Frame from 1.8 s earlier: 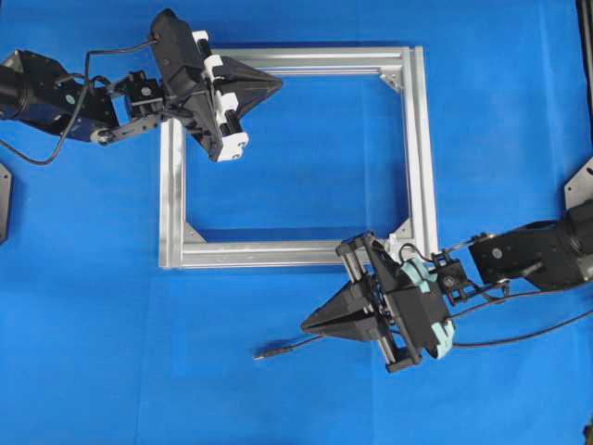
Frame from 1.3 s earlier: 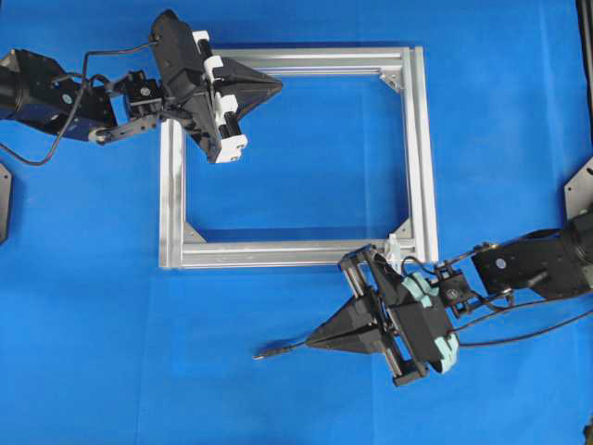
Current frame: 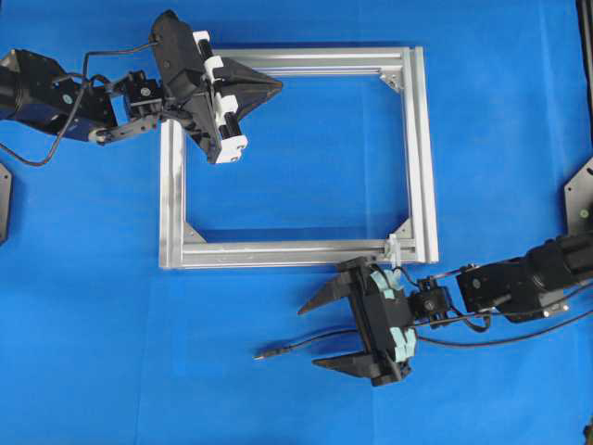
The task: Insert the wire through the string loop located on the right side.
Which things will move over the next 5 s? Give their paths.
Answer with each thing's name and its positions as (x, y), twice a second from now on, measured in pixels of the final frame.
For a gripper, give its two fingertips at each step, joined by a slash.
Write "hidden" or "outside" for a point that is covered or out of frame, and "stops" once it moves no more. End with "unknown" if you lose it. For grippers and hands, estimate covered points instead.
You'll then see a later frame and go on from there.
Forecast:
black wire with plug: (423, 339) (423, 339) (422, 339) (422, 338) (424, 337) (424, 337) (425, 336) (436, 329) (477, 303) (489, 282) (494, 263)
right gripper: (297, 313)/(312, 362) (300, 323)/(308, 353) (301, 333)/(305, 347) (304, 339)/(305, 344) (308, 342)/(309, 346) (309, 342)/(310, 347) (310, 342)/(311, 346) (330, 335)/(331, 339) (416, 310)/(416, 315) (440, 288)/(441, 293) (449, 267)/(450, 272)

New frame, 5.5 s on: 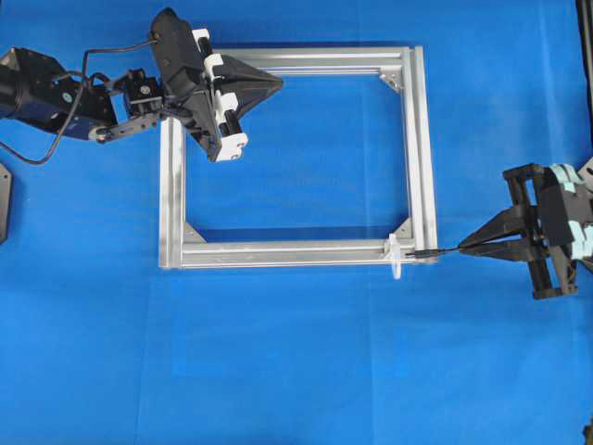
black wire with plug: (498, 244) (498, 244) (498, 244) (498, 244) (497, 244) (484, 252) (476, 257) stops
left gripper: (283, 81)/(283, 84) (283, 81)/(283, 84) (283, 81)/(283, 84) (283, 81)/(283, 84) (283, 81)/(283, 84) (283, 81)/(283, 84) (287, 103)/(287, 106) (294, 139)/(294, 143) (292, 223)/(292, 227) (312, 263)/(312, 267) (359, 259)/(359, 262)
right gripper: (458, 246)/(459, 251) (458, 246)/(459, 251) (458, 246)/(459, 251) (458, 246)/(459, 251) (453, 246)/(454, 251) (421, 251)/(422, 256) (402, 253)/(403, 258) stops

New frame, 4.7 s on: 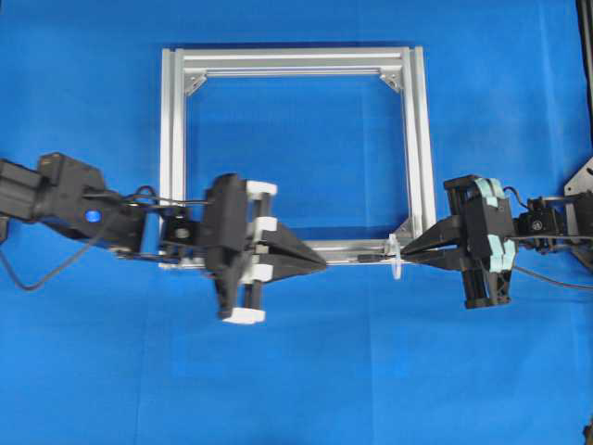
black wire with plug: (474, 258) (474, 258) (474, 258) (474, 258) (474, 258) (474, 258) (474, 258) (474, 258) (473, 259) (463, 259) (421, 268)
left gripper: (326, 263)/(326, 267) (382, 256)/(382, 259) (381, 255)/(381, 259) (378, 249)/(378, 264) (374, 241)/(374, 271) (371, 234)/(370, 278) (370, 237)/(370, 276) (374, 254)/(374, 261) (371, 254)/(371, 260) (352, 253)/(352, 260) (270, 254)/(269, 261)
right gripper: (400, 252)/(401, 258) (400, 252)/(401, 258) (400, 252)/(401, 258) (400, 252)/(401, 258) (400, 252)/(401, 258) (400, 252)/(401, 258) (400, 252)/(401, 258) (400, 252)/(401, 258) (400, 249)/(403, 261) (398, 234)/(406, 276) (397, 232)/(407, 280)

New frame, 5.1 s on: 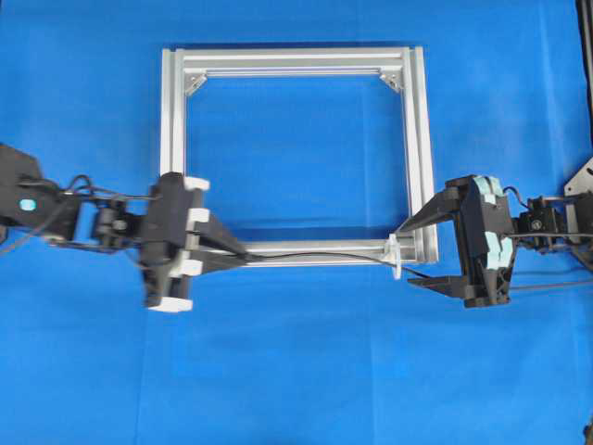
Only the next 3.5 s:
black wire with plug: (410, 271) (378, 267) (367, 264) (372, 261) (380, 257) stops
left gripper: (249, 254)/(248, 261) (183, 248)/(182, 255) (160, 245)/(159, 251) (157, 237)/(154, 261) (157, 224)/(151, 272) (158, 218)/(152, 269) stops
right gripper: (397, 232)/(407, 280) (395, 233)/(405, 282) (393, 234)/(403, 283) (392, 235)/(402, 284) (397, 232)/(408, 283) (410, 224)/(422, 279) stops

